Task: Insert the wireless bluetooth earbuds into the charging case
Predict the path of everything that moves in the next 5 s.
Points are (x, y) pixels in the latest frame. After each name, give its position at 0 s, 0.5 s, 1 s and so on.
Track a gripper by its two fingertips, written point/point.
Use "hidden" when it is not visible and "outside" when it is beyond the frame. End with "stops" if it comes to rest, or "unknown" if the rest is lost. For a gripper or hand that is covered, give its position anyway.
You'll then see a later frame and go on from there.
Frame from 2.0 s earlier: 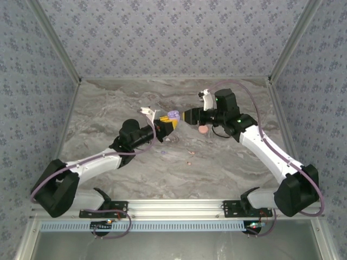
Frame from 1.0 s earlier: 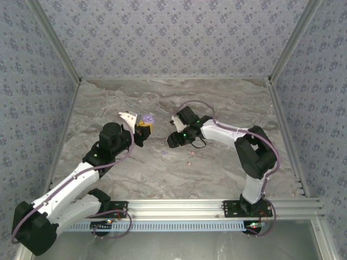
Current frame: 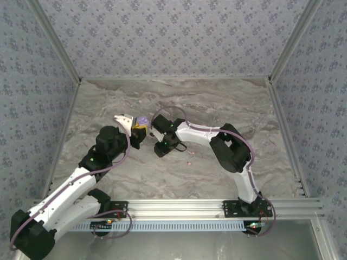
robot's right gripper: (160, 153)/(166, 149) (164, 151)/(168, 148) (178, 141)/(182, 139) (180, 141)/(187, 139) (178, 143)/(186, 140) (177, 146)/(184, 144) (175, 146)/(181, 144) (178, 142)/(185, 140) (176, 135)/(183, 135) (177, 138)/(184, 138) (177, 139)/(184, 138)

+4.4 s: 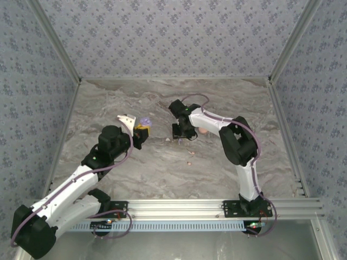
purple charging case: (145, 122) (145, 122) (145, 122) (145, 122) (145, 122) (147, 123) (152, 127) (158, 129) (165, 128) (170, 127) (174, 125)
robot's left gripper: (145, 126)/(148, 127) (145, 126)/(148, 127) (145, 126)/(148, 127) (145, 126)/(148, 127) (145, 126)/(148, 127) (146, 126)/(149, 127) (151, 130)/(154, 131) (158, 134)/(161, 135) (165, 132)/(167, 132) (170, 130)/(173, 131) (174, 129)/(176, 130)
robot's right gripper: (177, 137)/(184, 137) (177, 138)/(184, 138) (177, 139)/(183, 139) (178, 140)/(183, 140) (178, 140)/(183, 140) (180, 139)/(183, 139) (180, 138)/(184, 139) (184, 133)/(187, 134) (183, 123)/(186, 123) (182, 114)/(184, 115) (180, 112)/(182, 112)

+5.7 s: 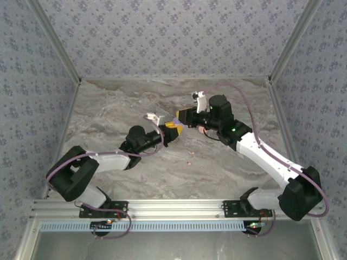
purple charging case: (178, 122) (178, 120) (178, 119) (178, 119) (178, 119) (178, 119) (178, 120) (178, 121) (178, 123) (181, 126) (184, 128)
purple earbud: hidden hidden hidden hidden hidden hidden hidden hidden (179, 125) (182, 127) (185, 130)
robot's left gripper: (179, 125)/(181, 127) (179, 123)/(181, 124) (179, 122)/(181, 123) (179, 121)/(180, 123) (179, 121)/(181, 123) (179, 122)/(181, 124) (179, 123)/(181, 125) (178, 124)/(180, 126) (178, 126)/(180, 128) (179, 129)/(181, 132) (183, 132)/(184, 134)
robot's right gripper: (177, 113)/(180, 112) (178, 113)/(181, 112) (177, 114)/(181, 113) (178, 114)/(181, 113) (178, 115)/(181, 113) (177, 116)/(181, 115) (176, 119)/(183, 116) (179, 121)/(186, 118) (181, 119)/(185, 117) (194, 114)/(198, 113) (190, 121)/(192, 121)

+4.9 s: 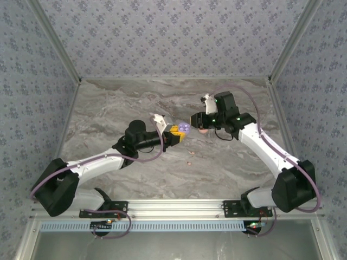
purple charging case: (184, 128) (184, 130) (182, 130) (180, 129) (175, 123) (170, 116) hidden (175, 110) stops
robot's left gripper: (182, 131)/(184, 134) (183, 133)/(184, 136) (181, 132)/(182, 134) (179, 130)/(181, 132) (175, 126)/(177, 127) (168, 118)/(171, 118) (173, 111)/(176, 111) (172, 111)/(177, 110) (166, 110)/(176, 109) (151, 110)/(163, 109) (148, 131)/(160, 130)
robot's right gripper: (190, 121)/(194, 121) (187, 122)/(190, 122) (184, 122)/(187, 122) (182, 124)/(185, 123) (182, 127)/(186, 126) (198, 126)/(202, 125) (200, 130)/(204, 130) (201, 130)/(205, 130) (205, 130)/(212, 130) (203, 130)/(215, 130) (198, 128)/(212, 126)

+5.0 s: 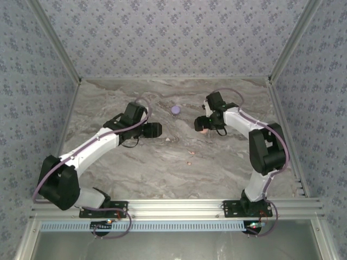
pink charging case: (203, 129) (203, 129) (203, 129) (192, 133) (186, 136) (185, 136) stops
robot's left gripper: (148, 131)/(160, 130) (147, 131)/(159, 131) (147, 131)/(159, 131) (146, 131)/(158, 131) (145, 134)/(158, 134) (156, 132)/(165, 132) (168, 129)/(173, 129) (173, 132)/(177, 132) (174, 134)/(178, 134) (169, 137)/(174, 137) (168, 135)/(174, 134)
robot's right gripper: (198, 128)/(212, 126) (198, 129)/(211, 127) (197, 130)/(207, 128) (187, 134)/(195, 130) (180, 140)/(189, 133) (186, 138)/(196, 134) (194, 140)/(198, 140) (191, 137)/(194, 137) (189, 136)/(193, 136) stops

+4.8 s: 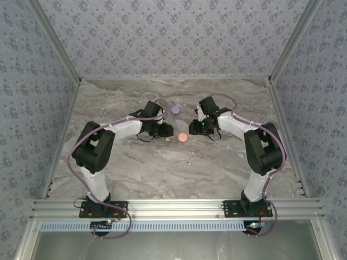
pink charging case: (183, 137) (183, 137) (183, 137) (182, 137) (182, 137) (181, 138) (179, 136) (176, 129) (177, 122) (180, 124) (181, 125)
robot's left gripper: (166, 135)/(172, 134) (172, 136)/(177, 134) (173, 138)/(178, 137) (177, 138)/(182, 136) (179, 137)/(183, 135) (180, 138)/(184, 136) (180, 138)/(182, 137) (175, 122)/(177, 122) (177, 120)/(178, 121) (180, 123)/(181, 124) (181, 124)/(182, 125)
robot's right gripper: (191, 132)/(196, 132) (187, 135)/(191, 136) (187, 136)/(190, 137) (186, 137)/(189, 138) (186, 137)/(189, 137) (186, 138)/(189, 139) (187, 136)/(191, 138) (194, 123)/(200, 123) (185, 127)/(190, 125) (181, 129)/(185, 126) (180, 130)/(183, 127)

